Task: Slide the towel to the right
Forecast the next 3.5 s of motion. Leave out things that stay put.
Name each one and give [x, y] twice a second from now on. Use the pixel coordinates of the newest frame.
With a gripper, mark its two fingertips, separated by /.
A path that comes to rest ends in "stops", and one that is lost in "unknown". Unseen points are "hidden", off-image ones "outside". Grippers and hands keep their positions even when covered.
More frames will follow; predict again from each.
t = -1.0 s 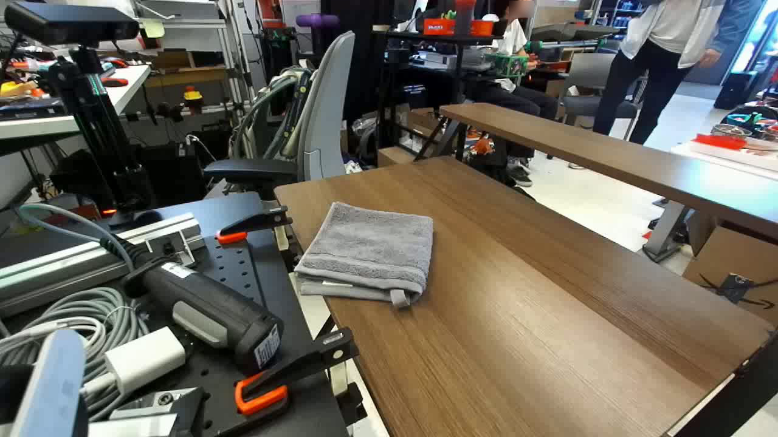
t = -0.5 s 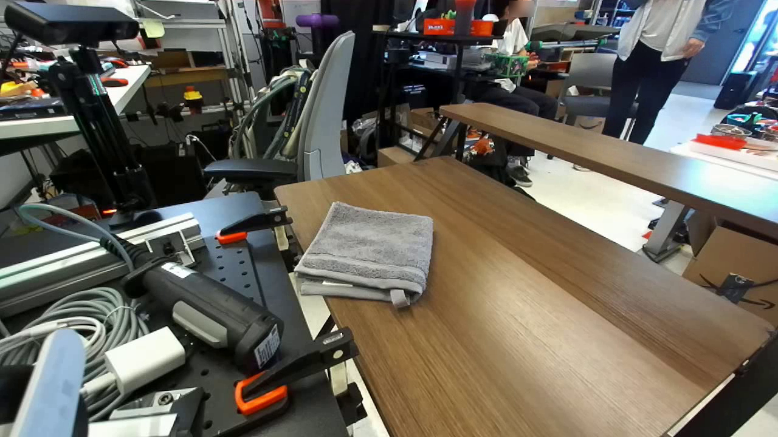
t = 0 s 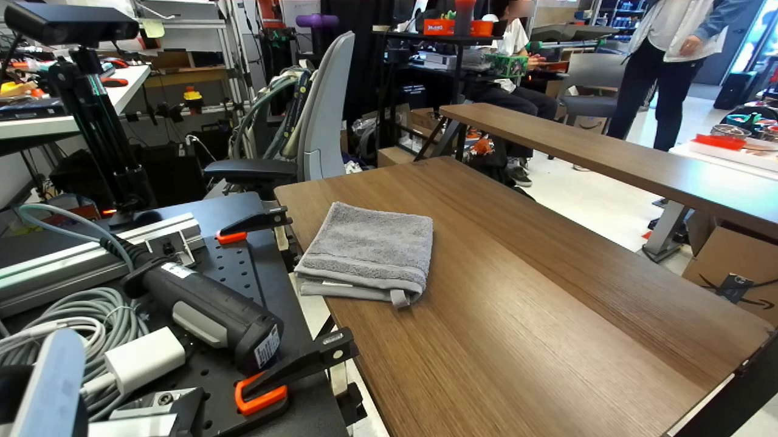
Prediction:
folded gray towel: [368, 252] [368, 252] [368, 252] [368, 252] [382, 253] [428, 270] [500, 305] [572, 339]
black robot gripper: outside outside outside [353, 253]/[342, 226] [371, 276]/[360, 245] [418, 294]/[404, 258] [489, 332]/[471, 283] [560, 370]/[538, 308]

